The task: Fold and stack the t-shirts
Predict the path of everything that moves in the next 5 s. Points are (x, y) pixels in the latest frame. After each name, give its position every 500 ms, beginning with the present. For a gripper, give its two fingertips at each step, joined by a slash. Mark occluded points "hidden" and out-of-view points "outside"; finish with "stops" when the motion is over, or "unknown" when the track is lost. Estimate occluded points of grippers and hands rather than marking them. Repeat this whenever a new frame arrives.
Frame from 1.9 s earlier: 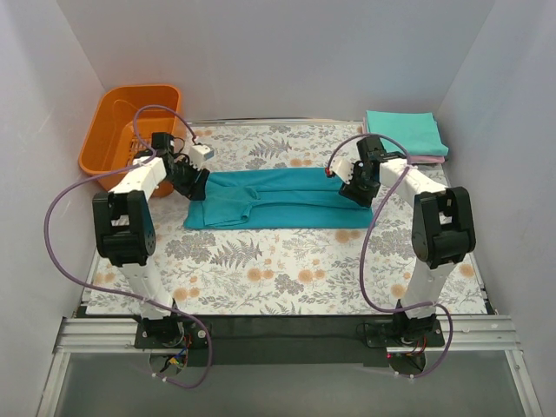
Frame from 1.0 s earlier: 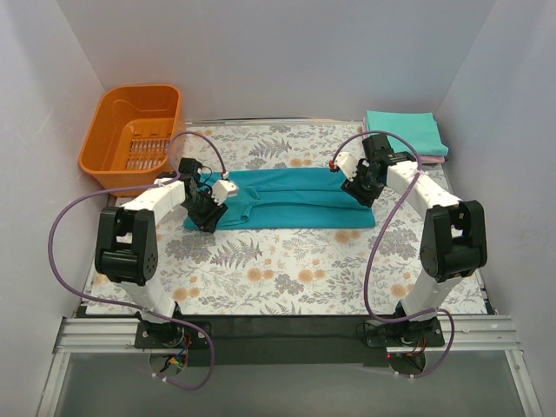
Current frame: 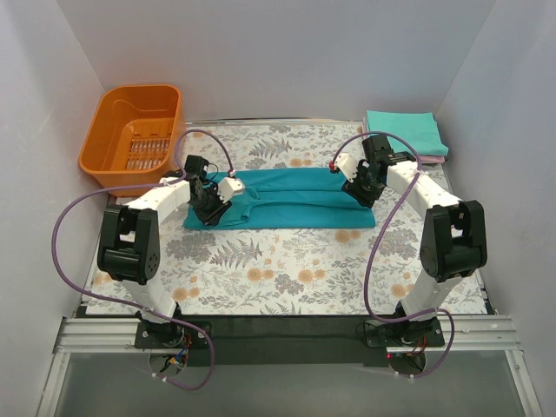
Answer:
robot's left gripper: (218, 227)/(223, 228) (222, 228)/(227, 229) (225, 221)/(225, 221) (222, 216)/(225, 217) (224, 219)/(224, 219) (225, 176)/(230, 177) (216, 199)/(225, 201) (205, 213)/(213, 217) (205, 215)/(212, 221) (211, 209)/(211, 209) (217, 174)/(217, 174)

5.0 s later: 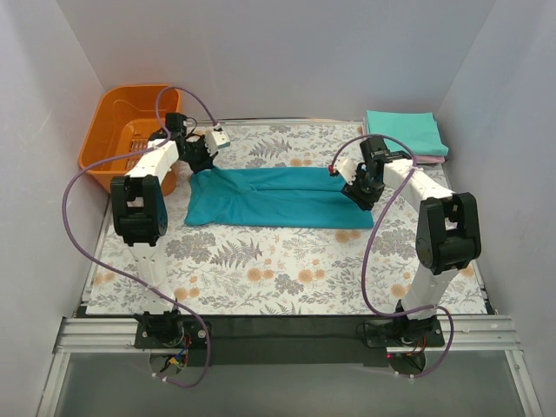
dark teal t-shirt: (280, 197) (280, 197) (280, 197) (279, 200) (277, 211) (275, 218) (278, 219) (282, 219) (282, 219) (280, 208) (279, 199)
robot's left gripper: (217, 174)/(217, 174) (218, 182)/(222, 183) (213, 166)/(218, 165) (234, 180)/(238, 178) (235, 169)/(242, 166) (224, 180)/(228, 178) (237, 176)/(240, 174) (260, 161)/(270, 157) (255, 167)/(257, 167) (262, 160)/(263, 159) (265, 150)/(276, 144)
robot's right gripper: (362, 208)/(368, 199) (362, 206)/(367, 197) (351, 190)/(354, 185) (349, 200)/(351, 198) (337, 248)/(337, 245) (347, 228)/(347, 227) (336, 257)/(336, 256) (322, 256)/(322, 254) (321, 244)/(321, 244) (314, 244)/(314, 244) (304, 228)/(308, 219)

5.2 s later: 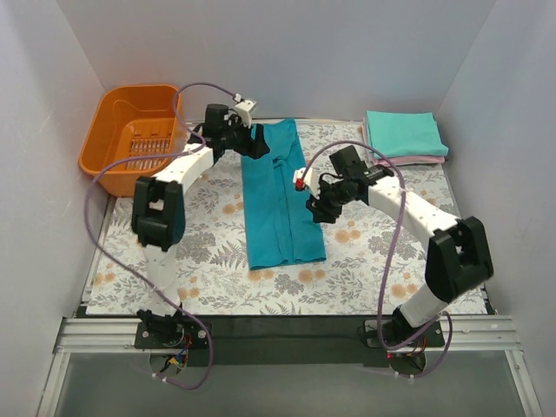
dark teal t-shirt: (280, 197) (278, 196) (278, 196) (278, 196) (278, 196) (278, 197) (278, 196) (277, 188) (276, 177) (276, 172) (275, 172)
robot's left gripper: (263, 150)/(274, 145) (260, 261)/(267, 268) (261, 272)/(267, 279) (260, 274)/(266, 281) (260, 276)/(265, 282) (266, 273)/(266, 273) (261, 279)/(261, 279) (258, 236)/(258, 236) (254, 193)/(254, 193) (253, 175)/(253, 175) (242, 167)/(251, 170)
robot's right gripper: (313, 220)/(315, 210) (322, 269)/(320, 258) (320, 267)/(318, 257) (318, 260)/(316, 248) (315, 266)/(314, 257) (313, 258)/(313, 258) (317, 259)/(317, 259) (309, 220)/(309, 220) (300, 181)/(300, 181) (297, 165)/(297, 165) (302, 163)/(303, 156)

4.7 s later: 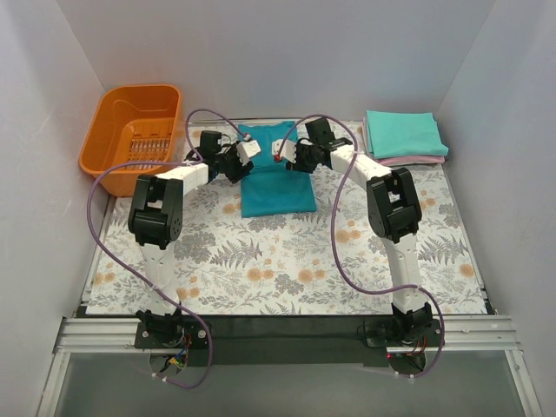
dark teal t-shirt: (275, 171) (275, 172) (275, 173) (275, 187) (275, 198) (274, 202) (273, 207) (272, 215) (271, 216) (269, 206) (268, 202)
robot's left gripper: (247, 172)/(254, 176) (244, 182)/(252, 185) (257, 216)/(262, 217) (251, 248)/(257, 251) (247, 246)/(255, 253) (248, 253)/(255, 261) (251, 259)/(251, 259) (247, 270)/(247, 270) (237, 224)/(237, 224) (239, 189)/(239, 189) (246, 178)/(246, 178)
robot's right gripper: (297, 167)/(297, 157) (305, 170)/(305, 166) (301, 202)/(302, 200) (305, 235)/(306, 228) (315, 249)/(314, 238) (314, 246)/(313, 239) (315, 245)/(315, 245) (313, 250)/(313, 250) (311, 216)/(311, 216) (304, 181)/(304, 181) (303, 179)/(303, 179)

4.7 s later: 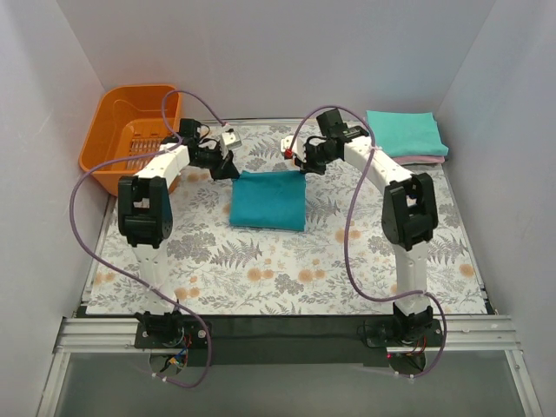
dark teal t-shirt: (268, 201) (268, 202) (268, 204) (268, 206) (269, 214) (270, 222) (269, 228) (267, 241) (266, 248) stops
robot's left gripper: (242, 181)/(242, 181) (244, 177)/(253, 179) (245, 190)/(252, 191) (256, 236)/(261, 237) (255, 208)/(260, 210) (264, 194)/(269, 197) (271, 204)/(274, 208) (267, 230)/(270, 233) (268, 227)/(270, 230) (266, 235)/(268, 237) (267, 235)/(267, 235)
robot's right gripper: (300, 172)/(300, 172) (304, 179)/(305, 171) (297, 172)/(301, 164) (298, 198)/(301, 193) (294, 188)/(296, 184) (285, 179)/(286, 178) (281, 190)/(283, 188) (276, 214)/(277, 212) (275, 214)/(278, 210) (274, 210)/(276, 206) (269, 210)/(270, 207)

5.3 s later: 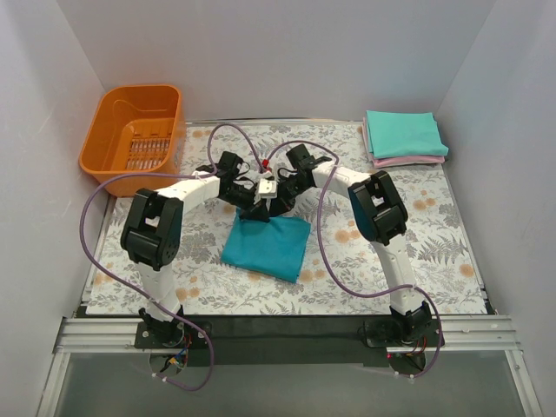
dark teal t-shirt: (267, 246) (268, 239) (269, 236) (272, 227) (271, 218) (270, 212) (270, 209) (266, 207) (263, 197) stops
robot's left gripper: (270, 228)/(270, 228) (273, 217)/(273, 217) (275, 218)/(275, 218) (268, 187)/(278, 189) (264, 190)/(264, 190) (261, 175)/(262, 174) (258, 191)/(259, 188) (256, 217)/(257, 215) (254, 203)/(258, 197) (285, 218)/(294, 223) (291, 224)/(298, 231)
robot's right gripper: (268, 217)/(268, 217) (270, 216)/(270, 216) (289, 189)/(293, 183) (301, 180)/(305, 176) (290, 209)/(291, 207) (300, 177)/(303, 175) (278, 196)/(281, 192) (280, 236)/(284, 235) (301, 217)/(307, 214) (318, 186)/(337, 188) (315, 196)/(330, 203)

